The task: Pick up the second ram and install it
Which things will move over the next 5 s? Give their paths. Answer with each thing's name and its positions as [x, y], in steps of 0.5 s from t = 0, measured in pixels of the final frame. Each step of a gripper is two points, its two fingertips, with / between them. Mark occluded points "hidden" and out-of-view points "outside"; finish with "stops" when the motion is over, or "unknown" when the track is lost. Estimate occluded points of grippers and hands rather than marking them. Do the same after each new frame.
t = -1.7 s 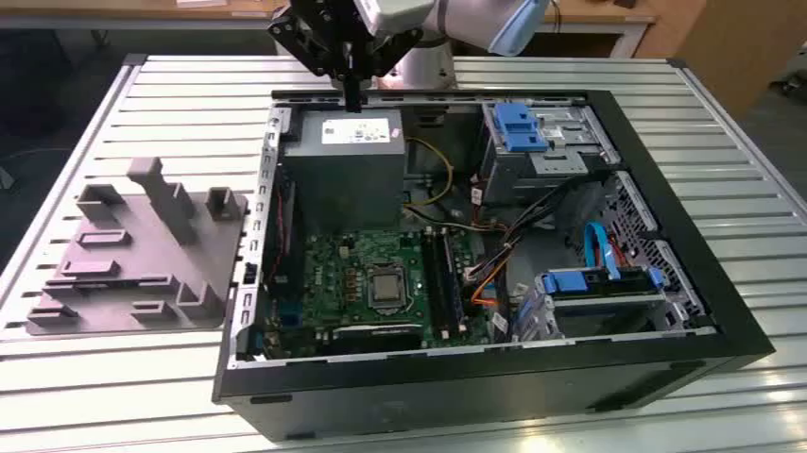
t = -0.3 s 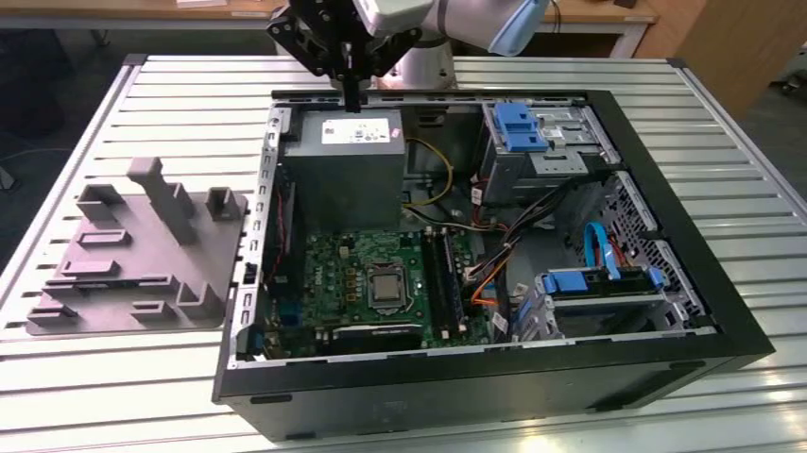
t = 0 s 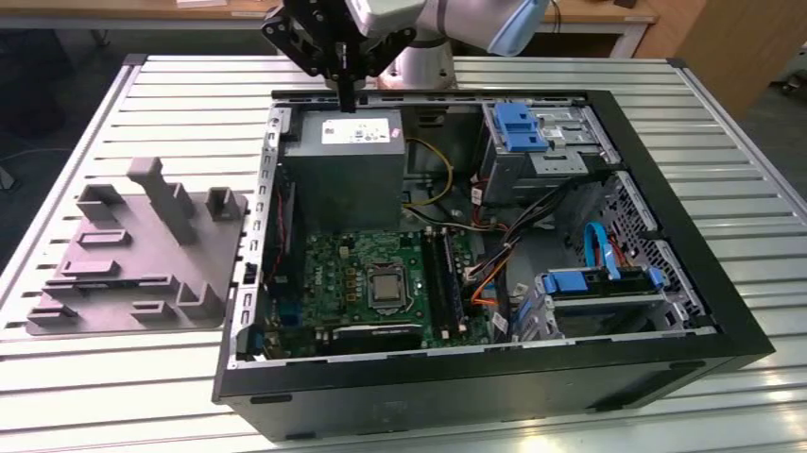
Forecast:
gripper: [350, 119]/[350, 119] [340, 119]/[340, 119] [329, 120]/[329, 120] [317, 121]/[317, 121] [302, 122]/[302, 122] [286, 123]/[286, 123] [271, 124]/[271, 124] [257, 125]/[257, 125] [242, 127]/[242, 127] [226, 128]/[226, 128] [209, 130]/[208, 130]

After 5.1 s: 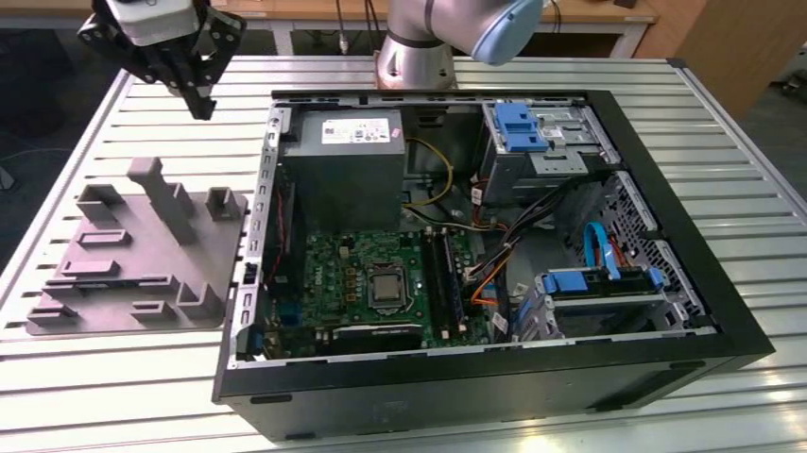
gripper: [205, 130]/[205, 130] [188, 132]/[188, 132] [171, 134]/[171, 134] [154, 135]/[153, 135] [133, 138]/[133, 138] [116, 140]/[116, 140] [99, 142]/[99, 142] [86, 144]/[86, 144] [79, 147]/[79, 147] stops

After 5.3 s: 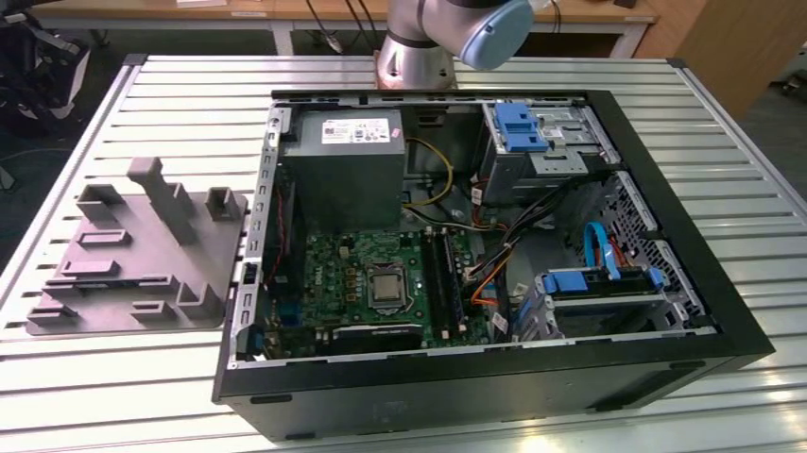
gripper: [78, 153]/[77, 153] [75, 160]/[74, 160] [70, 170]/[70, 170] [67, 178]/[67, 178] [64, 185]/[64, 185] [62, 192]/[62, 192] [59, 200]/[59, 200] [57, 208]/[57, 208] [55, 217]/[55, 217] [55, 226]/[54, 226] [60, 232]/[60, 232]

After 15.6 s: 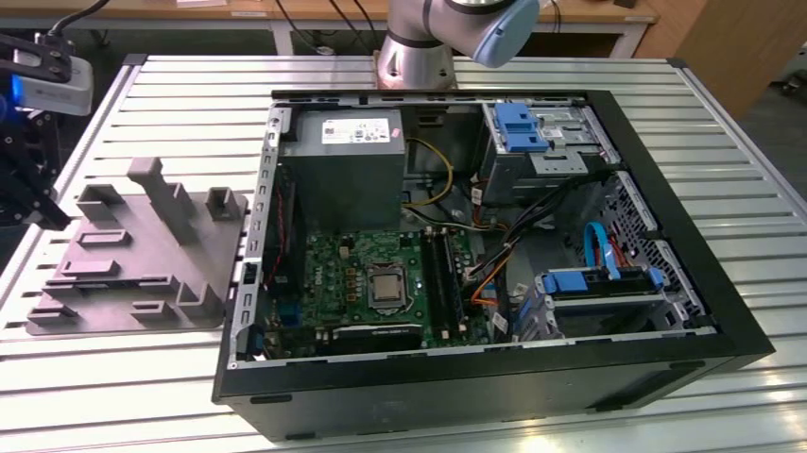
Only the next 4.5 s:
gripper: [67, 244]/[67, 245] [69, 247]/[69, 247] [71, 249]/[71, 249] [71, 249]/[71, 249] [73, 251]/[73, 251] [76, 255]/[76, 255] [82, 259]/[82, 259] [87, 263]/[87, 263] [90, 266]/[90, 266] [92, 269]/[92, 269]

